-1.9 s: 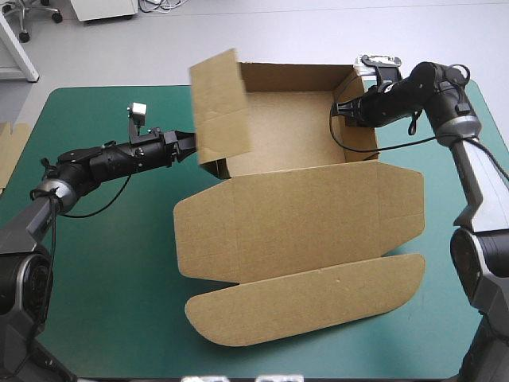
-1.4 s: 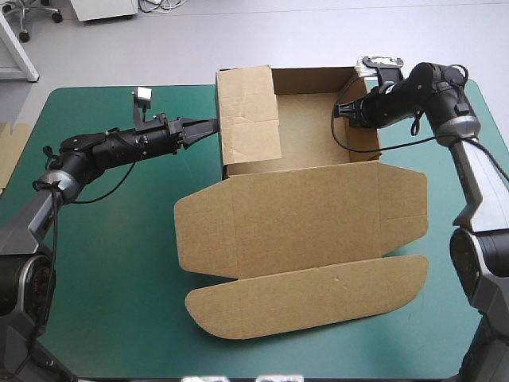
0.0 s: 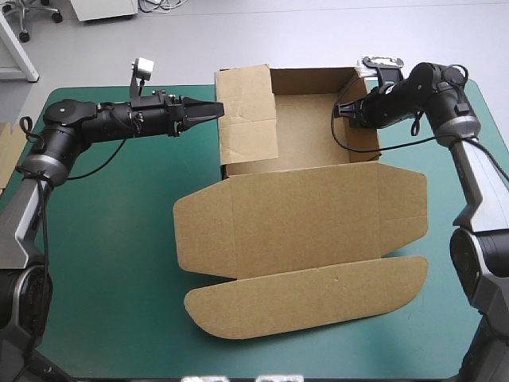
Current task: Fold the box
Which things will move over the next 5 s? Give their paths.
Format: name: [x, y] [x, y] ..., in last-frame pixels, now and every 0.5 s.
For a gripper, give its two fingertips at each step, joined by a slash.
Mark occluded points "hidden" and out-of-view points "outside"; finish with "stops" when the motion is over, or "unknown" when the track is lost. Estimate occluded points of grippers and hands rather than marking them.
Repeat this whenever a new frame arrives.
brown cardboard box: [299, 201] [287, 199] [287, 199] [288, 199] [290, 199] [292, 199] [294, 200] [296, 200] [297, 200] [296, 201] [295, 205]
left gripper: [223, 105]/[224, 112] [165, 100]/[165, 107] [147, 125]/[148, 131] [131, 151]/[132, 156] [144, 149]/[145, 154] [166, 138]/[168, 143] [189, 128]/[190, 133] [201, 124]/[203, 131] [207, 119]/[209, 126] [213, 120]/[213, 127] [215, 121]/[215, 128]

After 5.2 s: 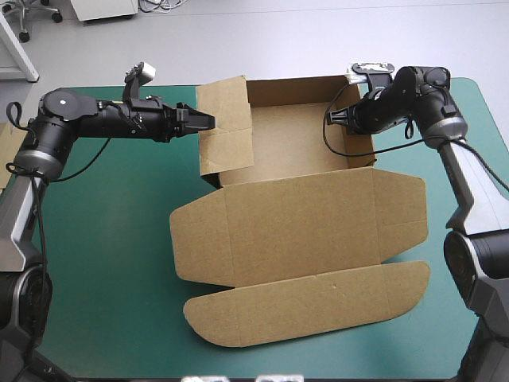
brown cardboard box: [293, 208] [286, 214] [289, 219] [274, 227] [270, 218] [268, 212] [267, 214] [266, 216] [264, 218] [263, 222] [262, 224]
left gripper: [215, 119]/[215, 126] [222, 136]/[220, 143] [221, 145]/[219, 152] [214, 155]/[211, 160] [214, 159]/[209, 162] [213, 151]/[206, 153] [206, 154]/[199, 155] [206, 158]/[198, 158] [204, 160]/[197, 160] [204, 165]/[197, 164] [210, 167]/[194, 164]
right gripper: [348, 131]/[355, 131] [338, 135]/[345, 136] [340, 140]/[347, 141] [324, 149]/[331, 149] [321, 144]/[328, 144] [323, 144]/[331, 144] [323, 147]/[330, 147] [323, 150]/[330, 150] [320, 153]/[327, 153] [318, 159]/[326, 158] [314, 159]/[329, 157]

